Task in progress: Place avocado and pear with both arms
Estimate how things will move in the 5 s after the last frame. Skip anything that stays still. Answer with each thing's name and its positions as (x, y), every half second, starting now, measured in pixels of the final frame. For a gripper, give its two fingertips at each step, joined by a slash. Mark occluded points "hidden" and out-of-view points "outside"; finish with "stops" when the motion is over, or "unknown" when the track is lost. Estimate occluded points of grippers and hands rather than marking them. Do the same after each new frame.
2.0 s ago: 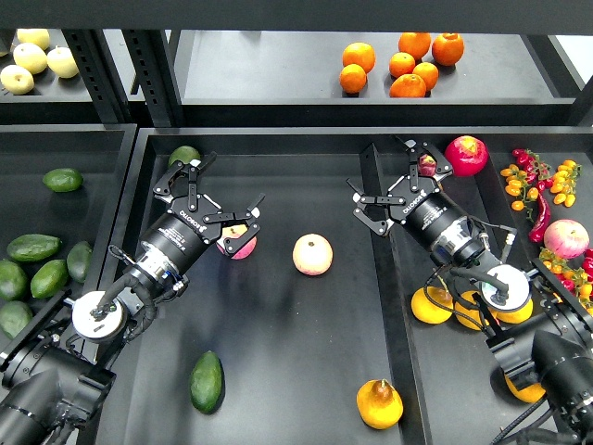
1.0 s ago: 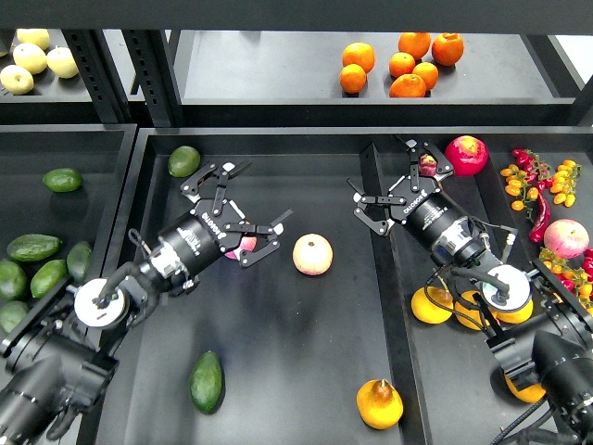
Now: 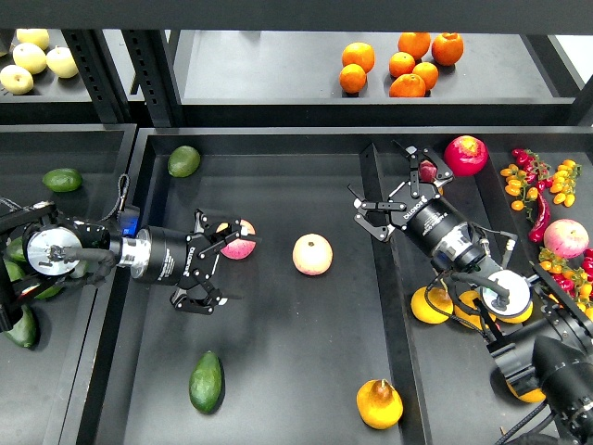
dark green avocado: (206, 382) (206, 382) (206, 382) (206, 382) (206, 382) (201, 390) (208, 342) (145, 284) (92, 263) (57, 282) (41, 302)
robot's left gripper: (256, 244)/(239, 294) (226, 304)/(194, 342) (203, 344)/(164, 375) (209, 373)/(168, 400) (212, 379)/(170, 405) (202, 385)/(185, 395) (206, 330)/(202, 334) (142, 263)/(139, 268) (96, 260)/(93, 266) (51, 285)/(48, 292) (33, 304)/(30, 313)

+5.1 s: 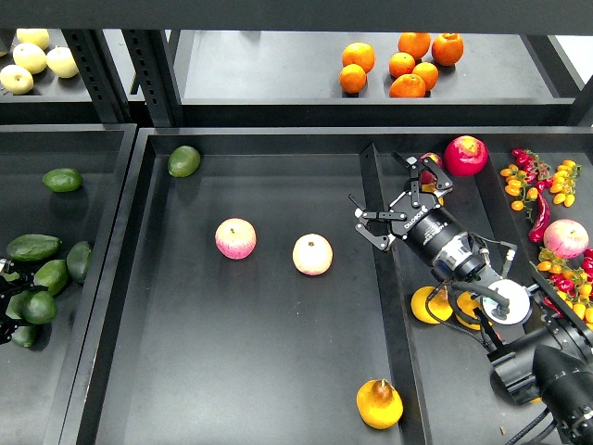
dark green avocado: (38, 307) (38, 319) (42, 323) (52, 323) (62, 324) (60, 322) (60, 322) (60, 323) hidden (60, 323) (60, 323)
robot's left gripper: (32, 307)/(28, 316) (28, 322)/(24, 332) (37, 327)/(32, 342) (48, 316)/(34, 354) (55, 307)/(36, 355) (83, 260)/(77, 308) (141, 167)/(162, 214) (187, 115)/(223, 159) (202, 100)/(247, 142) (188, 107)/(235, 144) (207, 132)/(250, 170)
robot's right gripper: (404, 160)/(364, 196) (403, 161)/(363, 197) (403, 161)/(363, 197) (403, 161)/(363, 197) (402, 161)/(363, 197) (402, 162)/(362, 198) (400, 162)/(361, 198) (401, 160)/(362, 197) (404, 159)/(364, 195) (396, 165)/(359, 203) (389, 167)/(354, 206)

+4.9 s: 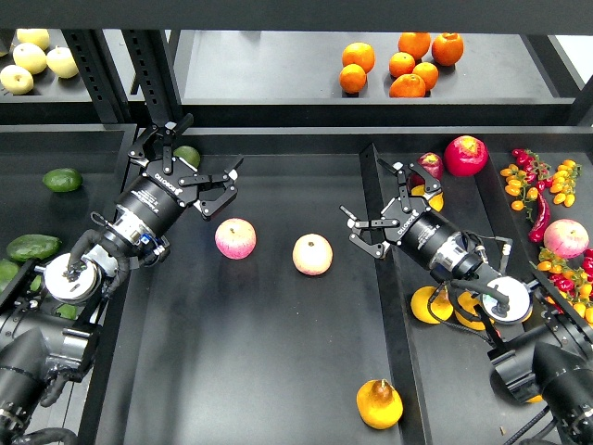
robot's left gripper: (205, 128)/(248, 166) (195, 131)/(241, 166) (196, 144)/(240, 178) (195, 151)/(239, 184) (195, 154)/(239, 187) (195, 154)/(239, 188) (194, 156)/(238, 189) (194, 157)/(238, 190) (194, 161)/(237, 193) stops
robot's right gripper: (390, 167)/(354, 206) (367, 150)/(336, 195) (382, 109)/(380, 170) (387, 195)/(406, 243) (397, 248)/(425, 290) (389, 287)/(420, 326) (386, 308)/(420, 345) (389, 338)/(425, 375) (378, 354)/(414, 391) (378, 367)/(412, 402) (378, 368)/(405, 396)

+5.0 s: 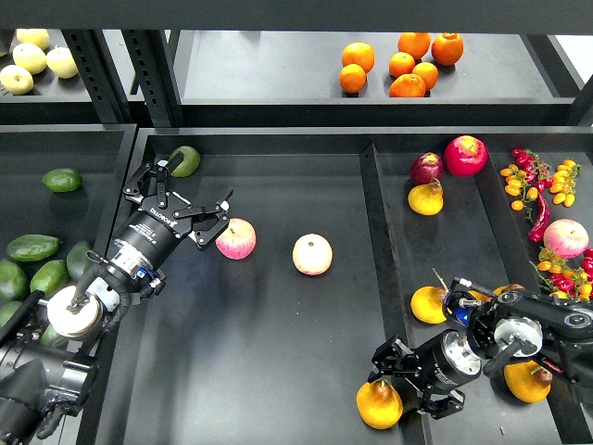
yellow pear: (380, 404) (378, 404) (356, 382) (360, 338) (431, 313) (473, 351) (473, 362) (468, 367) (465, 371) stops
robot's right gripper: (379, 368)/(404, 395) (381, 382)/(390, 392) (375, 371)/(376, 372) (380, 308)/(381, 310) (461, 297)/(462, 299) (495, 332)/(496, 336) (491, 356)/(493, 362) (473, 331)/(494, 379) (476, 287)/(491, 337) (476, 200)/(468, 251) (458, 154)/(432, 202)

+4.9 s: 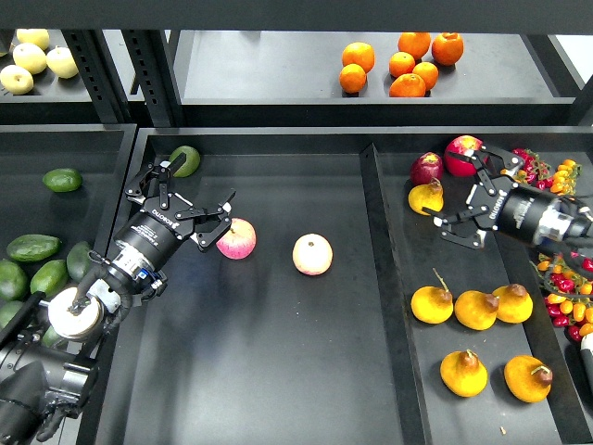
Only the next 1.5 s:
robot's right gripper: (468, 160)/(445, 209) (416, 138)/(380, 181) (419, 147)/(377, 179) unknown

